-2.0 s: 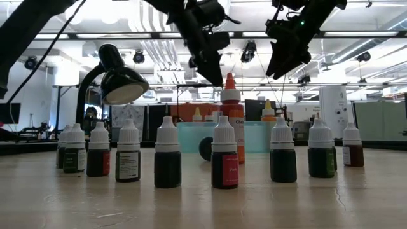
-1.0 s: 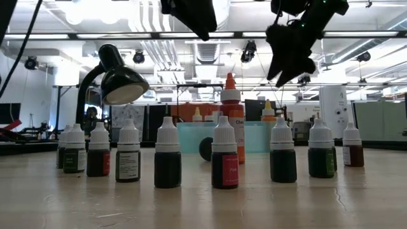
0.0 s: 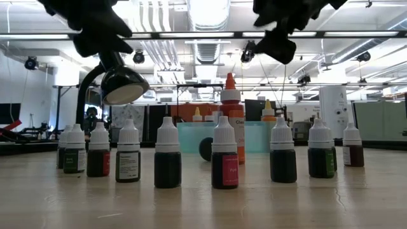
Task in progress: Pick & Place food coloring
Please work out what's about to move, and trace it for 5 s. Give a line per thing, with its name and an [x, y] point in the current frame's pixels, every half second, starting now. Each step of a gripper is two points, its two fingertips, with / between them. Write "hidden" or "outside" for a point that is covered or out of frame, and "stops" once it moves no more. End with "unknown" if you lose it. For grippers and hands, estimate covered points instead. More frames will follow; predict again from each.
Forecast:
large orange food coloring bottle: [232, 123] [232, 123] [232, 123] [232, 123] [232, 123] [232, 123] [230, 123] [221, 73] [252, 78] [258, 117] [260, 130]
robot's left gripper: [131, 52]/[132, 40] [127, 54]/[126, 42] [123, 59]/[120, 50] [120, 63]/[116, 57] [116, 62]/[111, 56] [114, 66]/[110, 59] [113, 70]/[110, 64] [113, 70]/[110, 65] [114, 71]/[111, 65] [121, 77]/[123, 73] [125, 82]/[130, 78]
robot's right gripper: [254, 27]/[252, 52] [250, 57]/[248, 80] [236, 87]/[236, 100] [231, 88]/[232, 102] [230, 91]/[232, 106] [229, 103]/[228, 114] [226, 102]/[225, 108] [218, 57]/[221, 62] [248, 70]/[254, 71] [254, 105]/[259, 106] [259, 117]/[265, 118]

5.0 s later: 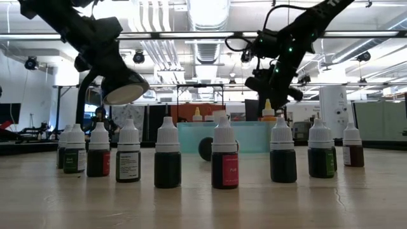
large green food coloring bottle: [221, 149] [221, 149] [221, 149] [221, 149] [221, 149] [221, 149] [221, 149] [222, 148] [224, 146] [228, 143] [231, 140]
robot's left gripper: [125, 82]/[130, 78] [125, 82]/[130, 79] [125, 82]/[130, 79] [125, 82]/[130, 79] [130, 77]/[136, 72] [131, 79]/[135, 72] [131, 79]/[135, 73] stops
robot's right gripper: [259, 117]/[265, 118] [254, 116]/[262, 116] [243, 82]/[251, 83] [223, 61]/[231, 68] [212, 57]/[219, 66] [207, 45]/[211, 56] [222, 89]/[213, 86] [232, 132]/[216, 127] [246, 150]/[230, 146] [254, 150]/[239, 148] [256, 154]/[247, 152]

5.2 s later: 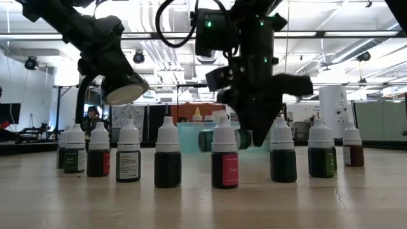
large green food coloring bottle: [233, 139] [289, 87] [354, 99] hidden hidden hidden hidden hidden hidden hidden hidden
robot's right gripper: [256, 145]/[249, 144] [322, 69]/[324, 76] [398, 82]/[403, 86] outside outside outside outside outside [374, 88]/[374, 95] outside/[406, 60] outside

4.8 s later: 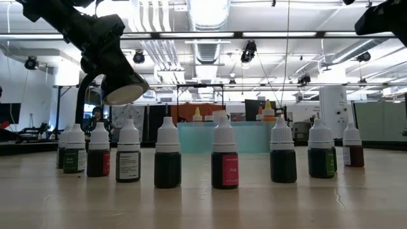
large green food coloring bottle: hidden hidden hidden hidden hidden hidden hidden [321, 69] [279, 71] [253, 83] [256, 103]
robot's left gripper: [130, 80]/[133, 75] [130, 80]/[133, 75] [130, 80]/[133, 75] [130, 80]/[133, 75] [130, 80]/[133, 75] [130, 80]/[133, 75] [130, 80]/[133, 75] [130, 79]/[133, 75] [130, 79]/[133, 75] [129, 80]/[133, 75] [122, 87]/[127, 82]
robot's right gripper: outside outside outside outside outside outside outside [362, 59]/[365, 65] [268, 50]/[272, 53] [243, 87]/[247, 88] [253, 105]/[256, 106]

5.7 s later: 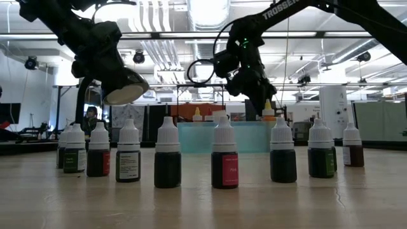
robot's left gripper: [122, 87]/[127, 82] [124, 85]/[129, 80] [124, 84]/[128, 79] [120, 86]/[123, 81] [112, 102]/[114, 98] [120, 97]/[123, 92] [122, 95]/[125, 90] [125, 92]/[129, 86] stops
robot's right gripper: [261, 116]/[265, 117] [238, 97]/[243, 100] [214, 45]/[217, 52] [248, 7]/[248, 18] [374, 32]/[352, 47] [373, 50]/[352, 58] [375, 81]/[346, 85] [381, 116]/[348, 118] [372, 140]/[340, 138] [367, 140]/[342, 139] [364, 142]/[347, 141]

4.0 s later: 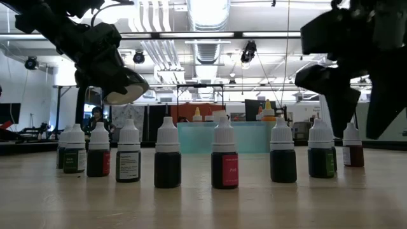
small dark red dropper bottle: [352, 144] [352, 144] [351, 145] [347, 145] [319, 140] [260, 132] [201, 123] hidden hidden hidden hidden
robot's right gripper: [372, 140]/[340, 138] [367, 140]/[342, 139] [364, 142]/[347, 141] [351, 141]/[339, 140] [303, 118]/[300, 118] [225, 84]/[227, 85] [199, 116]/[201, 116] [191, 134]/[193, 134] [188, 134]/[192, 134] [184, 117]/[191, 118] [227, 53]/[224, 58]

